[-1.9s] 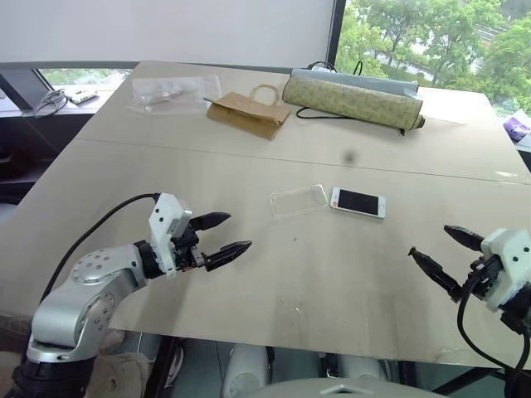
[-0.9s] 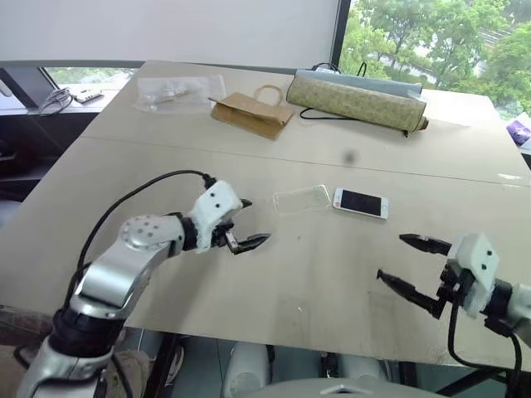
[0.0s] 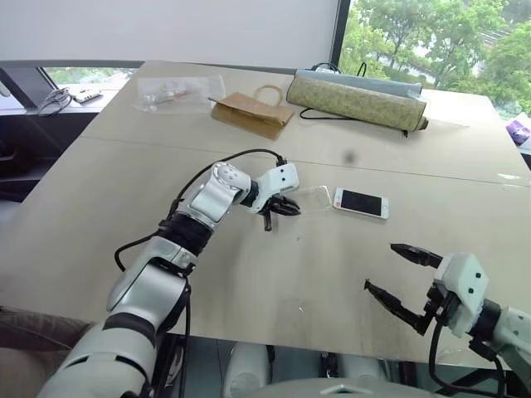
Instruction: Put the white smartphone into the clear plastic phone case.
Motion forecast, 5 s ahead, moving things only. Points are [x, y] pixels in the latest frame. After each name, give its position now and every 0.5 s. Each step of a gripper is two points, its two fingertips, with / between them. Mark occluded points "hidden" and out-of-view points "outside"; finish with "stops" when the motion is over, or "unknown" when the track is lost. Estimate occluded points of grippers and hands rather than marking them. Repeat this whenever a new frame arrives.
clear plastic phone case: [303, 200] [288, 222] [287, 233] [297, 232] stops
white smartphone: [359, 202] [359, 202] [359, 202] [359, 202] [359, 202] [359, 202] [359, 202] [358, 198] [354, 205] [313, 231] [304, 232]
left gripper: [300, 209]/[300, 213] [280, 232]/[280, 235] [278, 243]/[278, 247] [288, 241]/[288, 244] [300, 232]/[295, 254] [275, 225]/[280, 254] [242, 219]/[260, 250] [236, 221]/[254, 256] [233, 214]/[252, 249] [216, 228]/[234, 260] [211, 237]/[229, 269]
right gripper: [390, 245]/[366, 284] [392, 234]/[366, 270] [392, 236]/[368, 270] [388, 243]/[366, 280] [387, 235]/[363, 269] [377, 213]/[358, 243] [365, 190]/[353, 215] [364, 188]/[356, 209] [361, 195]/[355, 218] [322, 218]/[315, 246] [313, 219]/[304, 247]

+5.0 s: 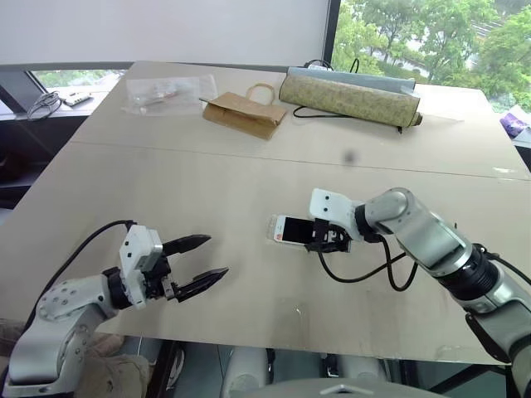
left gripper: [211, 237]/[229, 269] [209, 239]/[227, 270] [209, 238]/[226, 270] [210, 230]/[228, 262] [233, 231]/[237, 239] [256, 230]/[256, 232] [262, 230]/[262, 233] [265, 228]/[265, 231] [267, 227]/[267, 230] stops
right gripper: [313, 219]/[304, 247] [313, 218]/[305, 246] [314, 215]/[308, 252] [311, 215]/[302, 251] [295, 217]/[292, 226] [289, 218]/[288, 221] [288, 225]/[287, 228] [287, 236]/[287, 239] [284, 221]/[284, 224] [290, 205]/[290, 209] [296, 209]/[296, 212]

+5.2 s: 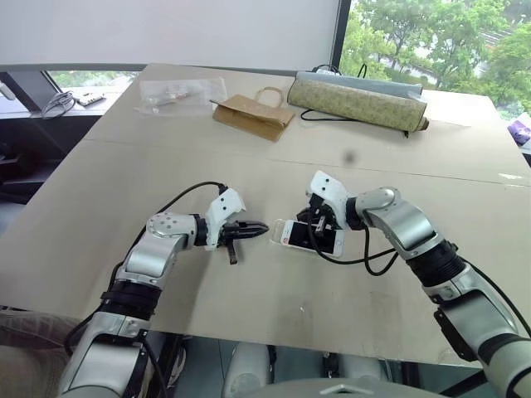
white smartphone: [312, 238] [311, 238] [310, 239] [311, 239] [311, 240] [312, 242] [313, 243] [308, 242] [301, 241] stops
left gripper: [269, 226]/[269, 229] [268, 227]/[268, 230] [268, 228]/[268, 231] [268, 228]/[268, 231] [269, 230]/[269, 233] [270, 237]/[270, 240] [270, 243]/[270, 246] [270, 244]/[270, 247] [269, 243]/[269, 246] [265, 243]/[265, 246] [265, 237]/[265, 239]
right gripper: [297, 215]/[297, 218] [294, 221]/[294, 224] [291, 232]/[291, 235] [292, 230]/[292, 233] [304, 229]/[304, 233] [348, 237]/[348, 240] [348, 246]/[348, 249] [340, 250]/[340, 254] [332, 249]/[332, 252] [332, 247]/[332, 250] [338, 245]/[338, 248]

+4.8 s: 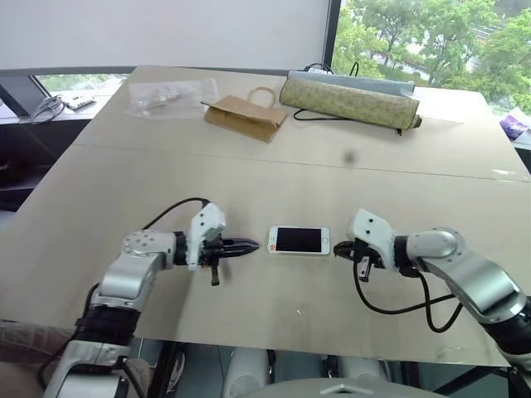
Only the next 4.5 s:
left gripper: [260, 244]/[260, 246] [273, 226]/[273, 229] [297, 237]/[297, 240] [293, 235]/[293, 239] [293, 236]/[293, 240] [294, 240]/[294, 243] [295, 239]/[295, 242] [296, 237]/[296, 240] [295, 237]/[295, 240] [277, 220]/[288, 235]
right gripper: [334, 248]/[334, 251] [345, 240]/[345, 243] [338, 240]/[338, 243] [327, 236]/[327, 240] [321, 233]/[321, 236] [319, 236]/[319, 239] [326, 243]/[326, 246] [331, 247]/[331, 250] [328, 247]/[328, 251] [353, 239]/[345, 260]

